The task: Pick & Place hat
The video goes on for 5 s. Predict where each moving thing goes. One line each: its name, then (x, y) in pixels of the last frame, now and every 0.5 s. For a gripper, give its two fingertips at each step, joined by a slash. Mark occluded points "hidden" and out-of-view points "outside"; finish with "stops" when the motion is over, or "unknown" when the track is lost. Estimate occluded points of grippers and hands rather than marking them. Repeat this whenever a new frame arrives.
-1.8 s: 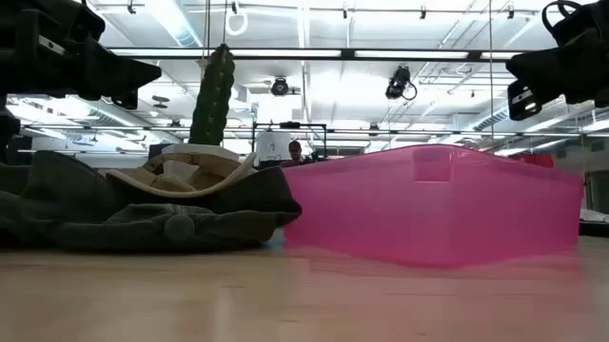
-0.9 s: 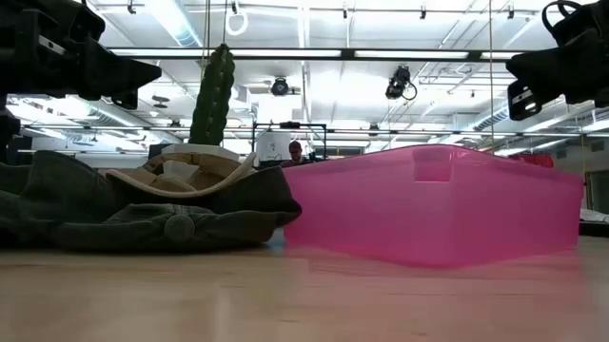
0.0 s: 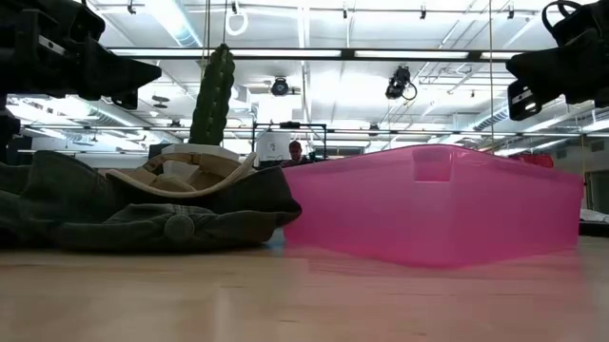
robot's left gripper: (161, 74)/(161, 74) (161, 74)/(161, 74) (161, 70)/(161, 70) (160, 19)/(160, 18) (156, 4)/(156, 3) outside outside outside outside outside outside
robot's right gripper: (511, 64)/(506, 68) (511, 64)/(506, 67) (500, 70)/(496, 73) (486, 34)/(484, 38) outside outside (450, 10)/(457, 17) (449, 73)/(462, 77) (443, 107)/(449, 112) (451, 157)/(444, 157) (450, 186)/(440, 183)

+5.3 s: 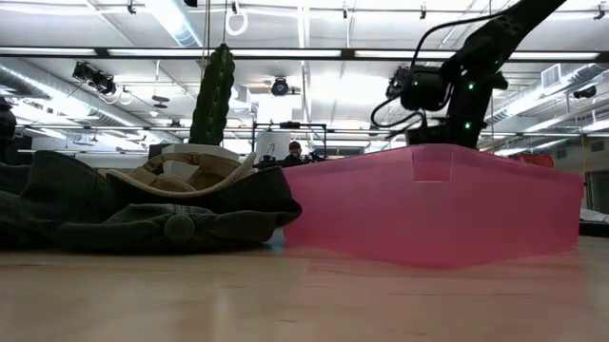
tan baseball cap: hidden hidden (451, 147) (391, 56) (348, 10) (338, 7) (333, 5) (329, 4) (329, 4) (320, 3) (324, 3)
robot's right gripper: (444, 207)/(437, 200) (447, 201)/(446, 200) (452, 131)/(452, 131) outside outside outside outside outside outside outside outside

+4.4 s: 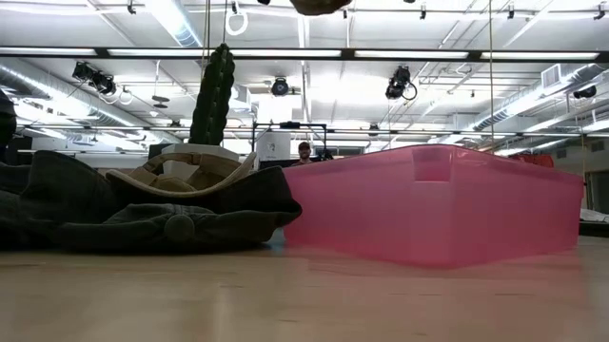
robot's right gripper: outside outside outside outside outside outside outside outside outside outside/(388, 27) (391, 3)/(389, 33)

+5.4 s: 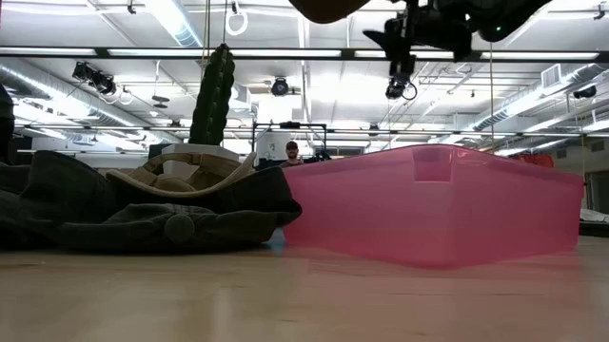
tan baseball cap: (326, 5) (327, 5) (329, 4) (329, 3) (343, 2) (349, 18) (335, 60) (313, 110) (305, 149) (300, 162) (303, 170)
robot's right gripper: outside/(364, 28) outside/(352, 10) outside outside outside (389, 1)/(389, 1) (375, 46)/(375, 47) (347, 85)/(347, 86) (336, 125)/(336, 126) (327, 135)/(328, 135) (331, 141)/(331, 141)

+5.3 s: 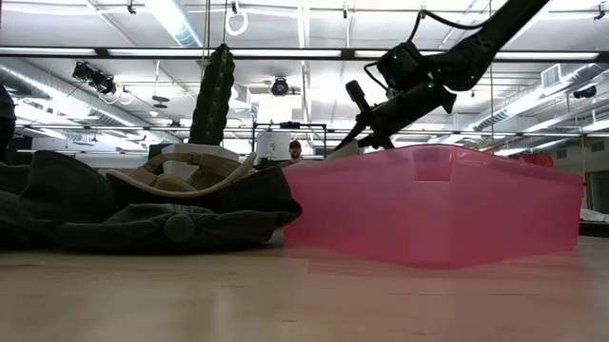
robot's left gripper: outside outside outside outside outside outside (294, 12)/(311, 5) (284, 91)/(304, 81) (261, 131)/(285, 121) (218, 124)/(228, 117) (93, 106)/(119, 113)
robot's right gripper: (337, 150)/(337, 151) (336, 148)/(346, 164) (342, 132)/(358, 158) (367, 128)/(384, 150) (381, 99)/(393, 119) (385, 98)/(396, 116) (386, 89)/(394, 110) (389, 93)/(397, 113) (390, 95)/(399, 115) stops

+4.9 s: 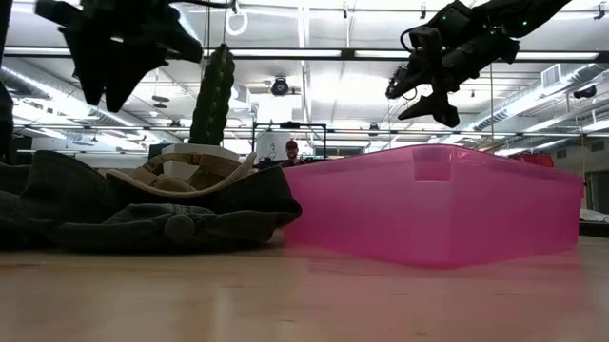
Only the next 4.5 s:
brown cap with beige brim: (183, 188) (183, 188) (181, 188) (181, 188) (186, 188) (191, 187) (197, 181) (250, 107) (268, 31) hidden
robot's left gripper: (94, 104)/(114, 111) (84, 167)/(127, 168) (106, 200)/(146, 193) (103, 204)/(142, 199) (131, 197)/(156, 192) (139, 204)/(151, 202) (159, 180)/(161, 180) (220, 77)/(221, 76) outside outside
robot's right gripper: (392, 97)/(400, 116) (392, 96)/(400, 116) (392, 96)/(400, 116) (392, 96)/(400, 116) (391, 97)/(400, 117) (390, 96)/(398, 116) (389, 95)/(397, 115) (389, 95)/(397, 115) (392, 88)/(399, 109) (388, 38)/(388, 63)

